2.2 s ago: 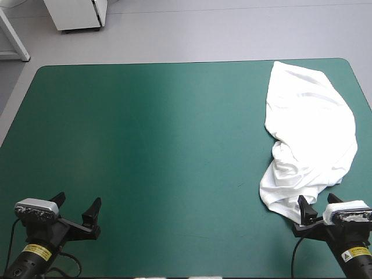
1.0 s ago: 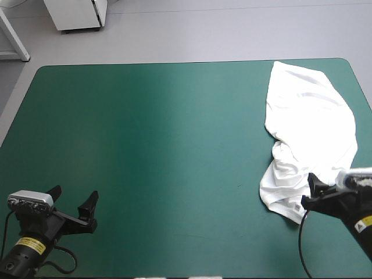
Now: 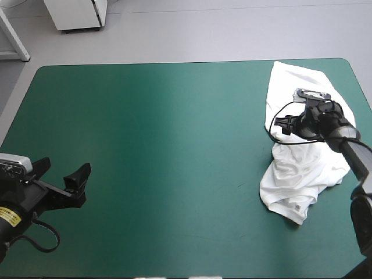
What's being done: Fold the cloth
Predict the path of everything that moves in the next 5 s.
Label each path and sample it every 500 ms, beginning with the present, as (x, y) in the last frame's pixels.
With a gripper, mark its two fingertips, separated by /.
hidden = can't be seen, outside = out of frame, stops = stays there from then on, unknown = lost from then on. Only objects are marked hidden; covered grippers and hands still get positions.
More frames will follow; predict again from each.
white T-shirt: (308, 139) (287, 140) (259, 144) (199, 160) (187, 163) stops
left gripper: (48, 158)/(89, 164) (45, 151)/(86, 157) (41, 144)/(83, 151) (33, 140)/(77, 147) (51, 132)/(91, 138) (76, 123)/(110, 128) (101, 114)/(129, 118) (108, 119)/(131, 118) (115, 125)/(136, 123) (134, 126)/(137, 126) (135, 126)/(138, 126)
right gripper: (285, 126)/(309, 128) (248, 126)/(260, 126) (206, 135)/(209, 132) (145, 185)/(155, 172) (165, 200)/(182, 188) (205, 207)/(229, 197) (243, 214)/(275, 207) (255, 226)/(287, 219) (255, 227)/(289, 220) (257, 218)/(290, 213) (232, 210)/(259, 206)

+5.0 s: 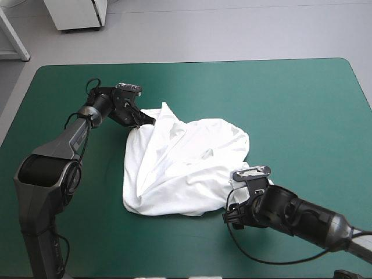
white T-shirt: (187, 163) (186, 162) (190, 144) (218, 102) (211, 84) (198, 129) (179, 144) (181, 147) (182, 150) stops
left gripper: (135, 126)/(138, 126) (134, 122)/(136, 122) (116, 88)/(118, 88) (79, 27)/(83, 27) outside (13, 22)/(17, 23) (84, 61)/(88, 62) (85, 74)/(99, 74) (86, 86)/(110, 85) (84, 131)/(110, 130) (82, 179)/(110, 177)
right gripper: (231, 210)/(259, 206) (240, 197)/(248, 196) (256, 144)/(259, 144) (303, 70)/(307, 69) outside (307, 38)/(312, 36) (237, 65)/(241, 64) (243, 77)/(258, 76) (248, 89)/(274, 88) (248, 126)/(274, 125) (248, 165)/(272, 165)

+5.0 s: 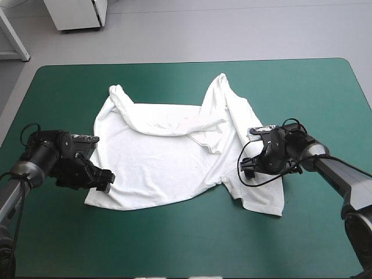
white T-shirt: (183, 150) (183, 149) (183, 148) (187, 140) (199, 109) (169, 100) (171, 116) (174, 132) (176, 141) stops
left gripper: (82, 181)/(110, 179) (88, 185)/(107, 184) (94, 189)/(104, 189) (82, 163)/(85, 164) (16, 51)/(20, 52) outside outside outside (95, 75)/(101, 75) (89, 85)/(105, 84) (84, 95)/(108, 93)
right gripper: (248, 167)/(271, 166) (252, 163)/(268, 163) (256, 160)/(265, 160) (269, 132)/(272, 132) (310, 34)/(314, 32) (351, 10)/(356, 8) (303, 30)/(307, 29) (255, 51)/(259, 50) (233, 68)/(240, 67) (244, 80)/(260, 79) (255, 92)/(280, 91)

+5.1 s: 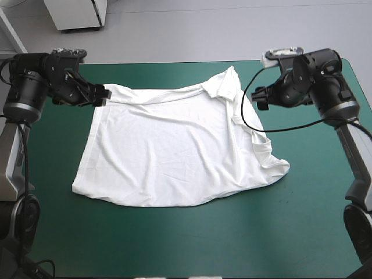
white T-shirt: (176, 142) (176, 142) (176, 142) (213, 148) (261, 156) (269, 156) (277, 156) stops
left gripper: (83, 97)/(109, 95) (83, 125)/(109, 123) (82, 135)/(109, 132) (86, 134)/(112, 132) (92, 134)/(119, 134) (97, 133)/(123, 134) (101, 132)/(127, 134) (125, 127)/(148, 129) (153, 129)/(172, 132) (167, 136)/(180, 139) (171, 139)/(175, 140)
right gripper: (257, 94)/(284, 94) (257, 145)/(280, 143) (262, 170)/(275, 168) (313, 154)/(317, 154) (361, 127)/(369, 127) (348, 111)/(365, 112) (335, 95)/(361, 97) (292, 144)/(321, 143) (252, 206)/(281, 200) (236, 230)/(259, 222) (228, 233)/(240, 226)

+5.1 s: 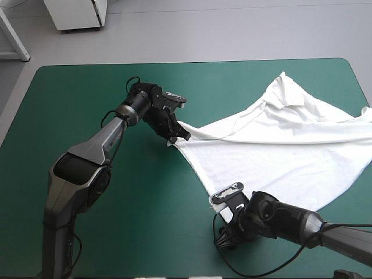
white T-shirt: (279, 156) (279, 153) (272, 110) (242, 103) (211, 99) (180, 143) (189, 146) (196, 149) stops
left gripper: (171, 139)/(174, 140) (171, 120)/(174, 120) (160, 45)/(163, 47) outside outside (53, 18)/(57, 20) (101, 46)/(105, 48) (126, 65)/(137, 67) (104, 77)/(131, 80) (101, 114)/(127, 118) (105, 156)/(131, 160)
right gripper: (227, 233)/(238, 226) (232, 223)/(235, 221) (257, 144)/(261, 142) outside outside (249, 15)/(254, 13) (246, 40)/(250, 39) (248, 51)/(260, 51) (267, 62)/(298, 62) (283, 115)/(315, 116) (283, 151)/(314, 152)

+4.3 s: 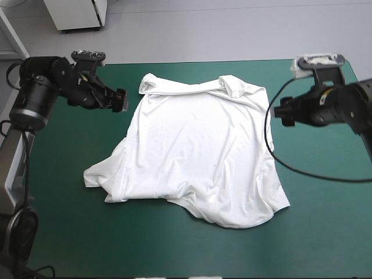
white T-shirt: (196, 152) (196, 152) (196, 152) (196, 152) (196, 152) (196, 150) (188, 111) (185, 84) (186, 98) (178, 121) (179, 134)
left gripper: (99, 100)/(126, 103) (104, 142)/(130, 145) (108, 183)/(133, 187) (119, 194)/(131, 196) (126, 196)/(129, 197) (124, 190)/(127, 191) (71, 92)/(75, 93) (31, 17)/(35, 19) outside (89, 30)/(92, 31) (107, 53)/(115, 54)
right gripper: (283, 102)/(316, 103) (283, 138)/(314, 140) (283, 174)/(313, 176) (274, 191)/(302, 193) (267, 197)/(285, 198) (264, 193)/(268, 193) (299, 93)/(303, 92) (326, 17)/(331, 14) outside (258, 23)/(262, 22) (230, 50)/(239, 49)

